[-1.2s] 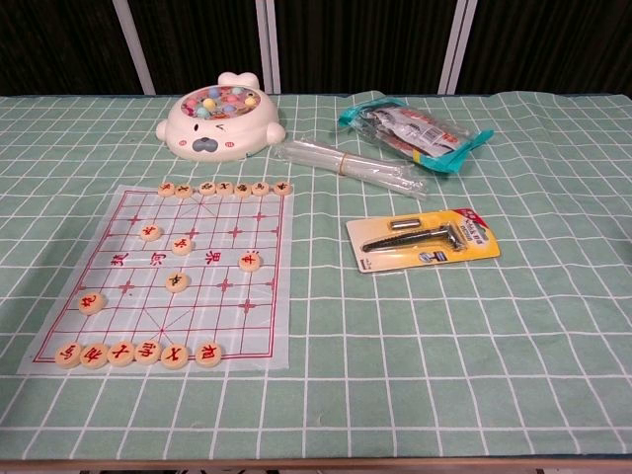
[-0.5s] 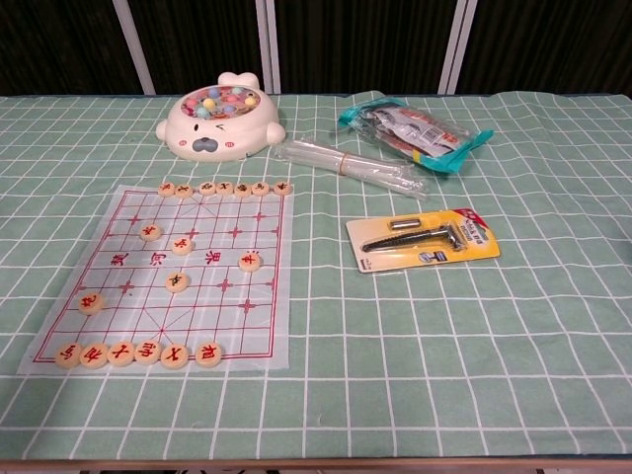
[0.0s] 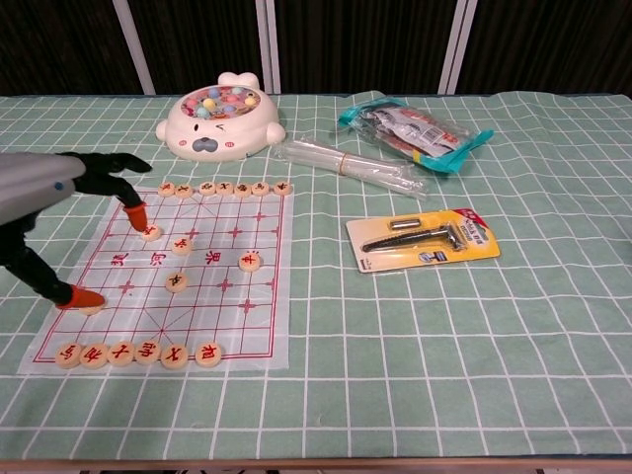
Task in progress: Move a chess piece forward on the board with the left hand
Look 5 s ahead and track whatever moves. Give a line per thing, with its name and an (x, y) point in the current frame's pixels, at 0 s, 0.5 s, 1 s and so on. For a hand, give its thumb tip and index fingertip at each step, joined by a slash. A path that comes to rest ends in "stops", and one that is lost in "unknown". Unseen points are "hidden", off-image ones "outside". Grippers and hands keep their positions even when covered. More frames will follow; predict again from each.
round wooden chess piece with red character: (208, 354) (208, 354) (208, 354) (208, 354) (208, 354) (208, 354) (208, 352) (205, 335) (191, 311) (161, 304) (152, 302)
left hand: (103, 300)/(142, 230) (159, 328)/(177, 282) (182, 353)/(194, 318) (195, 367)/(210, 335) (199, 366)/(215, 335) (203, 369)/(217, 337) (205, 367)/(216, 339) (203, 349)/(213, 323) (189, 324)/(198, 299) (159, 317)/(169, 292) (150, 315)/(159, 291)

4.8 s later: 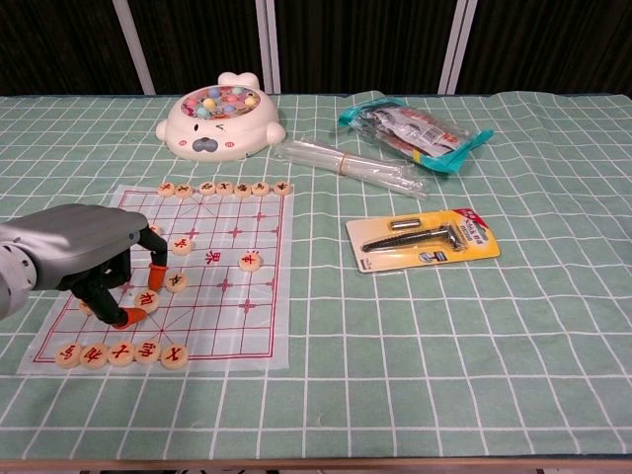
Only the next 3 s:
round wooden chess piece with red character: (146, 301) (160, 304) (164, 304) stops
left hand: (145, 313)/(154, 289) (158, 317)/(167, 292) (162, 316)/(171, 292) (163, 316)/(171, 293) (167, 315)/(175, 288) (175, 287)/(190, 249) outside

